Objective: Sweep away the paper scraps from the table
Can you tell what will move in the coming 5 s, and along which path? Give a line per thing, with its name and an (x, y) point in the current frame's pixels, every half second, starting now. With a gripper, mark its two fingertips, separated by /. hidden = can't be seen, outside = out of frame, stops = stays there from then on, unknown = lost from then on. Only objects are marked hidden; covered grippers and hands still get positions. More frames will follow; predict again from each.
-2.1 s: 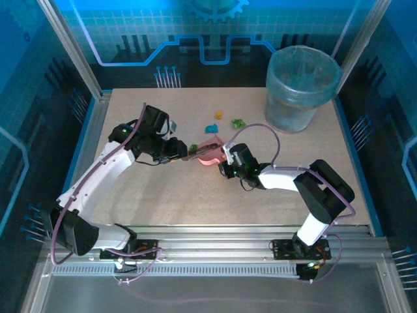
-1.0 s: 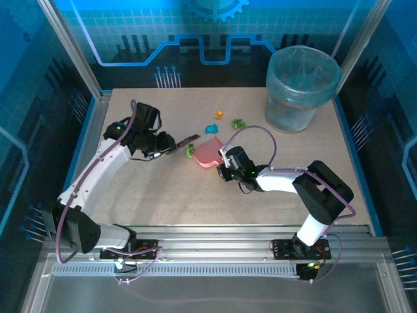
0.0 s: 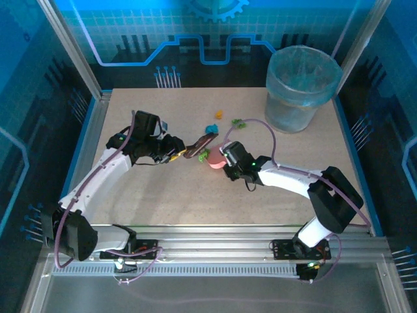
black hand brush: (196, 147) (197, 149) (195, 151) (184, 145) (176, 150) (177, 155) (187, 159) (183, 148) (196, 154) (201, 138) (204, 118)
pink dustpan: (220, 156) (222, 160) (225, 164) (220, 158) (215, 173) (198, 180) (197, 172) (198, 169) (200, 166) (211, 160) (217, 157)
green paper scrap: (203, 155) (206, 157) (208, 161) (188, 159) (186, 162) (188, 161) (195, 162) (197, 160) (206, 165) (217, 163) (222, 160)
robot's left gripper: (180, 154)/(185, 150) (180, 155)/(184, 151) (178, 157)/(183, 153) (168, 153)/(173, 150) (159, 156)/(165, 153) (160, 161)/(166, 158) (170, 165)/(176, 162) (168, 149)/(173, 147) (181, 156)/(187, 154) (178, 142)/(184, 139) (191, 125)/(197, 122)
robot's right gripper: (230, 168)/(234, 166) (233, 172)/(238, 169) (237, 175)/(242, 173) (233, 169)/(238, 167) (228, 186)/(232, 183) (215, 193)/(218, 189) (214, 185)/(217, 181) (214, 184)/(218, 180) (217, 181)/(221, 177) (225, 177)/(229, 175) (230, 173)/(234, 171)

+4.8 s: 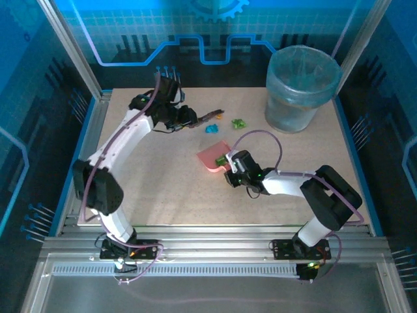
black hand brush: (202, 120) (207, 115) (208, 122) (211, 133) (211, 135) (214, 132) (211, 142) (202, 138) (194, 139) (186, 142) (179, 145)
pink dustpan: (216, 158) (218, 156) (218, 156) (218, 156) (219, 156) (219, 155) (219, 155) (218, 157) (228, 140) (244, 110) (260, 81)
green paper scrap: (222, 160) (223, 158) (223, 158) (224, 158) (224, 158) (225, 158) (225, 159) (224, 160) (233, 144) (248, 116) (263, 88)
blue paper scrap: (212, 129) (212, 129) (212, 129) (216, 137) (217, 141) (218, 142) (223, 149) (223, 151) (234, 135) (253, 107) (272, 78)
robot's left gripper: (189, 125)/(195, 122) (198, 120)/(204, 118) (199, 128)/(205, 126) (198, 139)/(204, 137) (195, 141)/(202, 140) (202, 135)/(209, 133) (199, 149)/(205, 147) (192, 148)/(199, 147) (170, 155)/(176, 153) (169, 165)/(174, 163) (170, 165)/(175, 163)
robot's right gripper: (228, 175)/(233, 172) (230, 173)/(234, 171) (230, 173)/(234, 171) (230, 173)/(235, 171) (231, 173)/(235, 171) (231, 173)/(236, 171) (231, 173)/(236, 171) (231, 173)/(235, 171) (231, 178)/(236, 175) (239, 163)/(244, 161) (264, 108)/(271, 108)

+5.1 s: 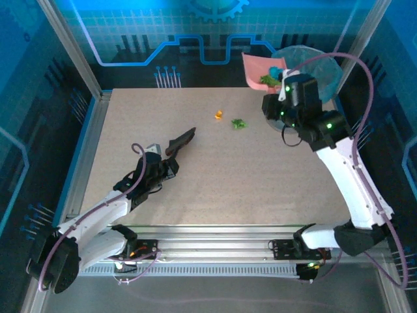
black hand brush: (179, 145) (179, 145) (179, 144) (179, 144) (179, 144) (177, 144) (172, 145) (179, 129) (211, 113) (231, 112) (240, 121)
pink dustpan: (265, 74) (276, 68) (286, 62) (292, 52) (270, 48) (220, 131) (234, 155) (249, 159) (247, 151) stops
robot's left gripper: (170, 165)/(175, 163) (170, 165)/(175, 163) (170, 165)/(175, 163) (170, 165)/(175, 163) (170, 165)/(175, 163) (169, 165)/(174, 163) (165, 166)/(170, 163) (169, 151)/(175, 148) (199, 121)/(205, 119) (222, 118)/(228, 118) (228, 124)/(235, 124)
robot's right gripper: (268, 101)/(274, 101) (295, 69)/(298, 74) (290, 67)/(290, 73) (292, 56)/(292, 63) (267, 66)/(270, 69) (233, 163)/(237, 160) (244, 182)/(249, 179) (255, 180)/(260, 179) (250, 169)/(255, 169) stops

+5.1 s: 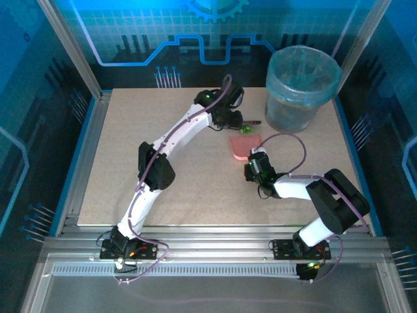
black hand brush: (242, 123) (240, 132) (237, 134) (232, 119) (227, 109) (223, 111) (220, 113) (231, 124) (232, 132) (228, 137) (214, 133)
pink dustpan: (247, 148) (248, 147) (248, 147) (248, 147) (246, 147) (241, 147) (236, 146) (234, 146) stops
green paper scrap: (246, 129) (245, 137) (245, 143) (244, 143) (243, 143) (238, 143) (234, 143) (232, 143) (233, 147) stops
orange paper scrap: hidden hidden hidden hidden hidden hidden (217, 121) (227, 131) (232, 138) stops
robot's left gripper: (231, 126)/(237, 126) (229, 135)/(235, 136) (224, 141)/(231, 141) (220, 131)/(227, 131) (210, 104)/(217, 103) (213, 108)/(219, 108) (212, 118)/(218, 117) (219, 131)/(225, 129) (219, 141)/(225, 138) (214, 146)/(220, 144) (193, 147)/(199, 144)
robot's right gripper: (249, 167)/(254, 167) (249, 167)/(254, 166) (249, 167)/(254, 166) (249, 167)/(254, 166) (249, 167)/(254, 167) (246, 165)/(251, 164) (240, 165)/(245, 164) stops

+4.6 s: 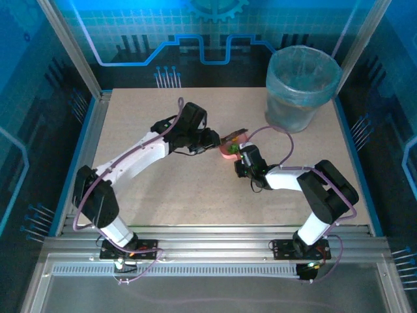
black hand brush: (227, 138) (211, 132) (200, 128) (224, 134) (223, 145) (216, 130) (206, 124) (193, 139) (193, 144) stops
pink dustpan: (233, 146) (232, 148) (229, 150) (221, 153) (223, 155) (227, 146) (244, 136) (272, 100) (288, 70) (290, 62) (292, 57)
green paper scrap: (233, 148) (232, 150) (230, 153) (223, 156) (223, 158) (227, 154) (240, 142) (268, 104) (291, 75) hidden hidden
orange paper scrap: (233, 140) (232, 140) (229, 141) (221, 145) (222, 151) (223, 140) (240, 132) (278, 99) hidden hidden hidden
robot's left gripper: (212, 147)/(218, 144) (187, 146)/(193, 143) (191, 137)/(197, 134) (210, 142)/(216, 140) (206, 156)/(212, 154) (200, 149)/(205, 146) (191, 146)/(195, 144) (178, 161)/(184, 159) (180, 167)/(185, 166) stops
robot's right gripper: (239, 164)/(243, 164) (237, 166)/(242, 165) (237, 169)/(241, 167) (231, 172)/(236, 169) (233, 172)/(237, 170) (240, 168)/(244, 165) (252, 160)/(257, 158) (273, 127)/(280, 127) (284, 95)/(290, 98) (290, 72)/(293, 78) (287, 63)/(287, 69)

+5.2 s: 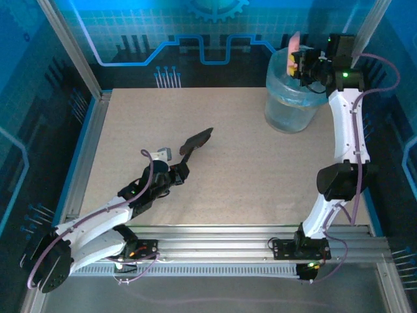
black hand brush: (194, 144) (190, 143) (169, 143) (156, 138) (170, 147) (184, 149) (192, 149) (195, 152) (196, 156) stops
pink dustpan: (293, 55) (270, 36) (223, 123) (233, 146) (238, 152) stops
robot's left gripper: (181, 168)/(186, 166) (178, 167)/(183, 165) (164, 166)/(169, 163) (152, 162)/(158, 159) (165, 169)/(172, 167) (177, 171)/(183, 169) (186, 175)/(192, 175) (187, 179)/(196, 178) (181, 164)/(203, 161) (155, 131)/(178, 121) (105, 157)/(125, 144)
robot's right gripper: (290, 60)/(290, 66) (271, 66)/(274, 69) (241, 149)/(246, 146) (246, 171)/(251, 169) (246, 172)/(251, 170) (244, 170)/(249, 168) (238, 170)/(250, 168) (245, 165)/(267, 163) (282, 158)/(304, 166) (291, 156)/(313, 164) (284, 155)/(307, 157)

